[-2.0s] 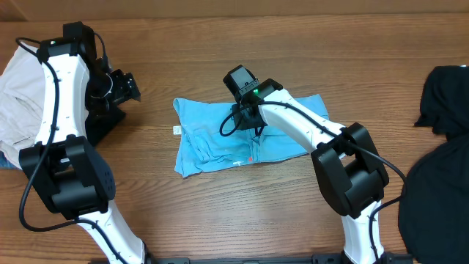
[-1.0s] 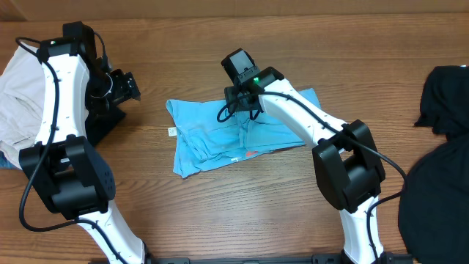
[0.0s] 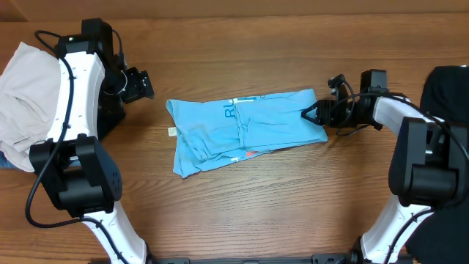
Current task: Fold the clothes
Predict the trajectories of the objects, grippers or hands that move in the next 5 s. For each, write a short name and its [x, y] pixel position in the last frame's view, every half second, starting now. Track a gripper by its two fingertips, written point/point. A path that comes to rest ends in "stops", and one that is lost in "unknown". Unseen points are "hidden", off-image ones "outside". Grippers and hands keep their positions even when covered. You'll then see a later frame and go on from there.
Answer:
light blue printed t-shirt: [242, 130] [303, 106] [304, 104] [290, 107] [282, 108] stops
robot's left gripper: [124, 110]/[152, 97] [125, 110]/[152, 97] [124, 108]/[152, 95] [124, 108]/[152, 96] [228, 80]/[228, 80] [252, 98]/[252, 98] [255, 60]/[257, 60] [252, 76]/[255, 76] [236, 100]/[266, 98] [251, 100]/[271, 99] [257, 102]/[264, 101]
robot's right gripper: [302, 116]/[312, 117] [372, 88]/[373, 89] [300, 84]/[302, 84] [254, 95]/[273, 91] [298, 96]/[298, 96] [301, 126]/[301, 126] [311, 85]/[311, 85] [318, 81]/[318, 81] [317, 88]/[317, 88] [313, 101]/[313, 101] [313, 101]/[313, 101]

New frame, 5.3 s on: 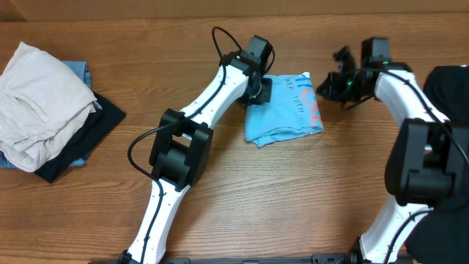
light blue printed t-shirt: [283, 109] [234, 84] [236, 94] [238, 95] [240, 99] [244, 93] [210, 77] [119, 62] [40, 67] [31, 90] [28, 94]
robot's left gripper: [258, 99]/[259, 99] [216, 64]/[217, 64] [185, 102]/[215, 95] [204, 113]/[235, 104] [214, 124]/[244, 114] [225, 118]/[227, 118] [206, 80]/[208, 80] [120, 42]/[122, 42] [10, 67]/[12, 66] [4, 86]/[6, 85] [2, 129]/[36, 102]
robot's right gripper: [316, 93]/[316, 93] [350, 71]/[379, 84] stops

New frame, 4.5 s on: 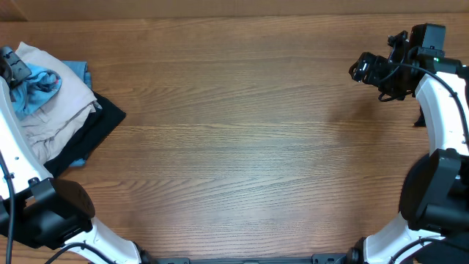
light blue printed t-shirt: [31, 89] [28, 94] [26, 97] [22, 106] [20, 109] [30, 109] [27, 107] stops
robot's left gripper: [4, 86]/[6, 84] [4, 127]/[39, 101] outside [14, 135]/[14, 135] outside [60, 105]/[60, 105] outside [28, 105]/[28, 104] [127, 24]/[147, 25] [141, 33]/[177, 39] [140, 33]/[176, 39]
robot's right gripper: [350, 71]/[379, 84] [350, 71]/[379, 84] [350, 71]/[379, 84] [350, 71]/[379, 84] [350, 71]/[379, 84] [350, 71]/[379, 84] [350, 71]/[379, 84] [350, 71]/[379, 84] [350, 71]/[379, 84] [350, 71]/[379, 84] [338, 58]/[371, 66]

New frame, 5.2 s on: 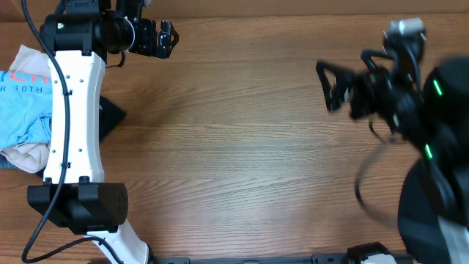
robot's left gripper: [140, 33]/[176, 39] [140, 33]/[176, 39] [140, 33]/[176, 39] [140, 33]/[176, 39] [140, 33]/[176, 39] [122, 22]/[165, 32] [128, 146]/[171, 159] [148, 138]/[186, 154] [125, 157]/[162, 154] [119, 158]/[156, 153] [119, 158]/[155, 153]
robot's right gripper: [319, 66]/[362, 54] [385, 238]/[437, 210] [336, 153]/[380, 137] [326, 150]/[363, 143] [323, 152]/[360, 146] stops

